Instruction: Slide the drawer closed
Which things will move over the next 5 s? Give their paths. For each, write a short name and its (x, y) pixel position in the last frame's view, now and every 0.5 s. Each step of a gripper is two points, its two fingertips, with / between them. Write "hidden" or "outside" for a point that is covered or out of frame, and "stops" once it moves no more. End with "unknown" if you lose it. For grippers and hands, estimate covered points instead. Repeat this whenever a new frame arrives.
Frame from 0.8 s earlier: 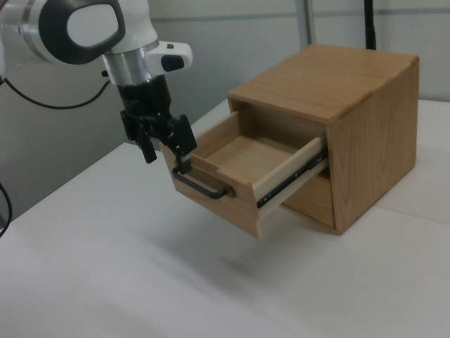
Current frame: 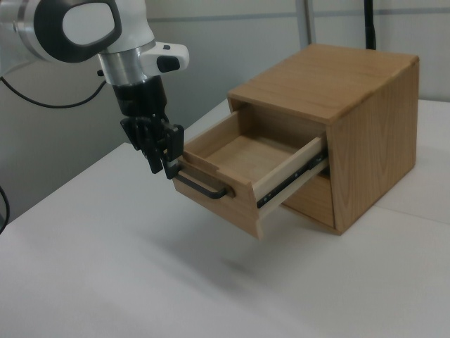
wooden drawer with black handle: (243, 168) (243, 168) (243, 168) (249, 164) (257, 160) (278, 145) (298, 131) stops
gripper: (174, 176)/(160, 171) (163, 177)/(163, 177) (168, 202)/(168, 202) (187, 200)/(187, 200) (204, 190)/(204, 190) (239, 163)/(239, 163) (266, 142)/(266, 142) (268, 142)/(267, 142) (240, 145)/(240, 145) (183, 151)/(182, 151) (169, 164)/(162, 162)

